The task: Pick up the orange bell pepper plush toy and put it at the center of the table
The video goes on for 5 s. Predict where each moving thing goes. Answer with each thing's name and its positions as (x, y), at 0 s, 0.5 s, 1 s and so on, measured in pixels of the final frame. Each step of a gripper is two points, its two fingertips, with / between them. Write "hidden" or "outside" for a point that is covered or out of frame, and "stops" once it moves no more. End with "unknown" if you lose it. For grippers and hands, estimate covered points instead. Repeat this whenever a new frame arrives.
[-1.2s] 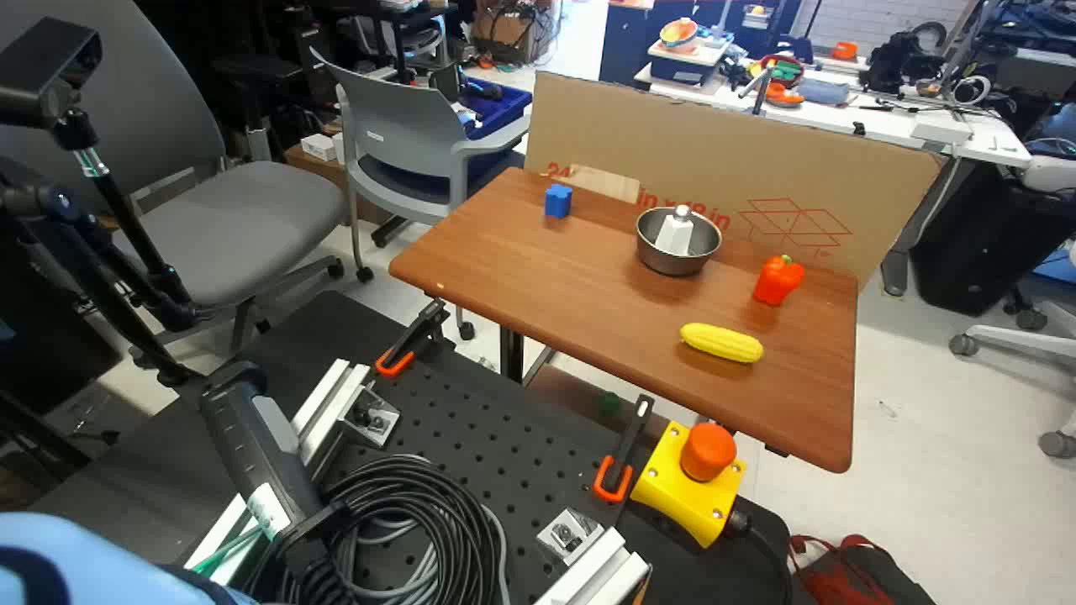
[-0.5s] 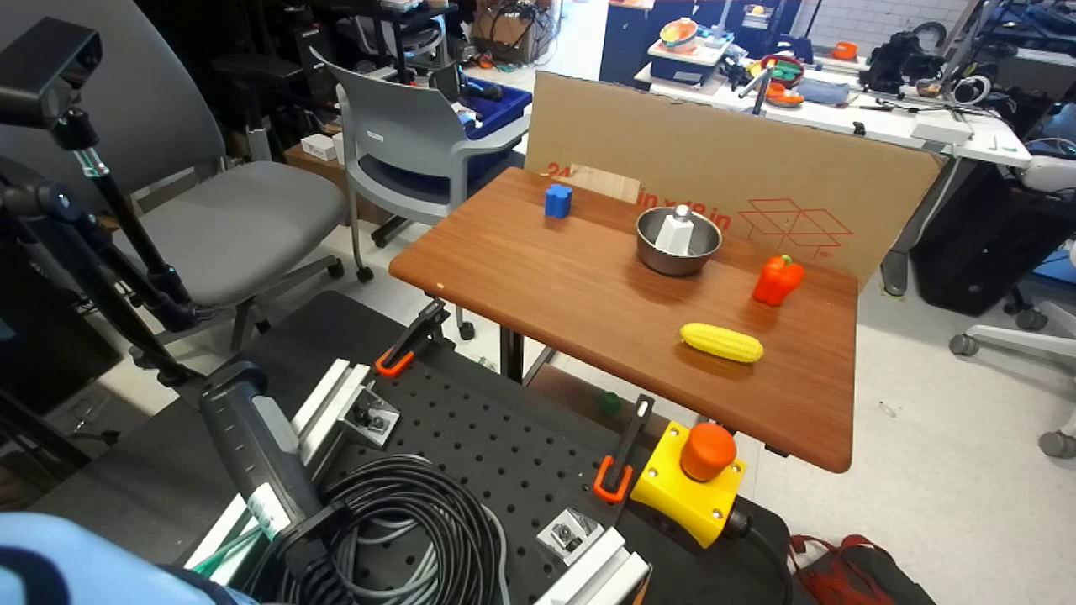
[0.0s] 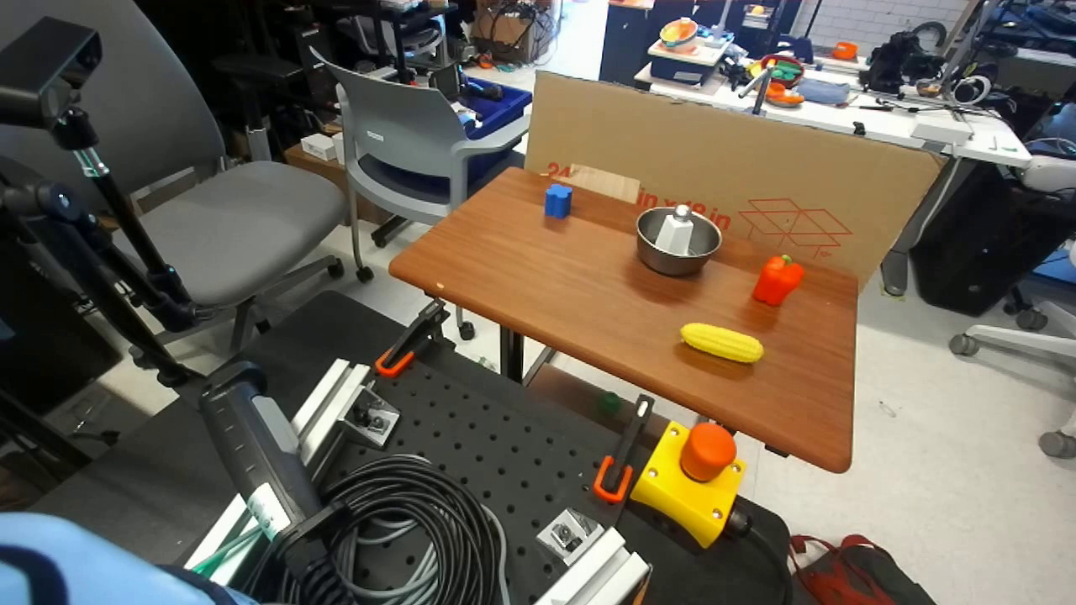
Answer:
orange bell pepper plush toy: (777, 281) (777, 281) (777, 281) (777, 281) (777, 281) (777, 281) (777, 281) (761, 231) (739, 164) (657, 170) (586, 211)
gripper: outside (879, 103)/(759, 86) (908, 149)/(799, 132) (899, 211)/(804, 192) (850, 247)/(771, 227) (826, 274)/(753, 254) (811, 283)/(749, 266) (798, 281)/(761, 270) (785, 174)/(745, 167) (663, 152)/(625, 149) (604, 215)/(567, 217)

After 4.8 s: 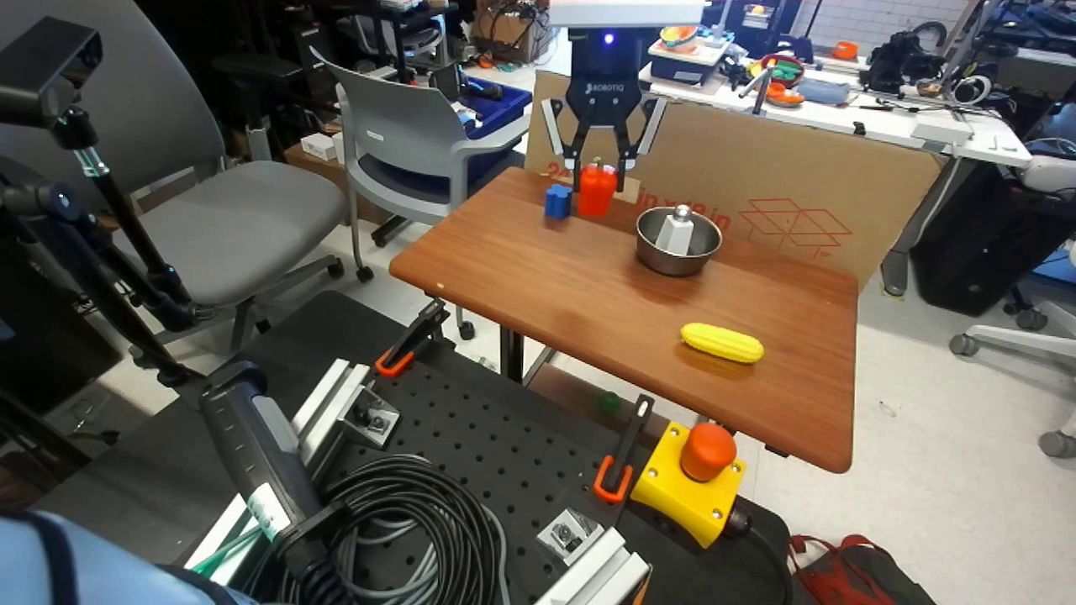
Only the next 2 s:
orange bell pepper plush toy: (595, 190) (572, 242) (560, 261) (565, 253) (569, 251)
gripper: (618, 191)/(581, 191) (594, 241)/(557, 242) (581, 260)/(547, 258) (587, 252)/(552, 250) (610, 240)/(546, 236)

